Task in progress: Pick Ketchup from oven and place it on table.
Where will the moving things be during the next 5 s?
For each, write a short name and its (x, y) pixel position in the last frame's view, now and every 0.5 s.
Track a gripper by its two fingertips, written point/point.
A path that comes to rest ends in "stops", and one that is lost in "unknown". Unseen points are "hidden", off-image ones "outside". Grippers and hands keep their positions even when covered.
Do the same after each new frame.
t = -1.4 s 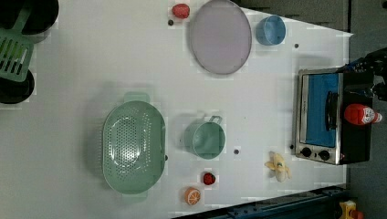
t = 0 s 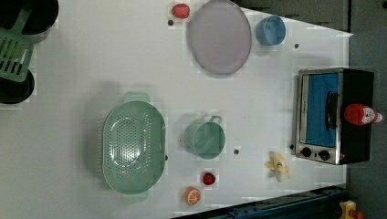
red ketchup bottle: (361, 114) (361, 114) (362, 113) (363, 111) (371, 94) (360, 86) (286, 104) (265, 104) (255, 109) stops
robot gripper: outside (372, 100)/(371, 131) (369, 101)/(369, 128) (365, 102)/(366, 124) outside outside (281, 99)/(295, 116) (259, 98)/(271, 113) (257, 90)/(268, 107) (296, 60)/(307, 85) (353, 55)/(364, 86)

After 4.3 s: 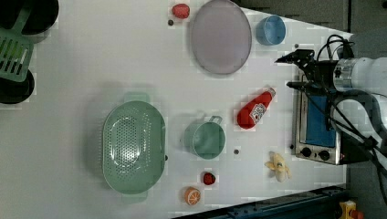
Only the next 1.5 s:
robot gripper: (275, 62)/(287, 84) (332, 57)/(343, 86) (356, 62)/(365, 94) (353, 72)/(362, 104)

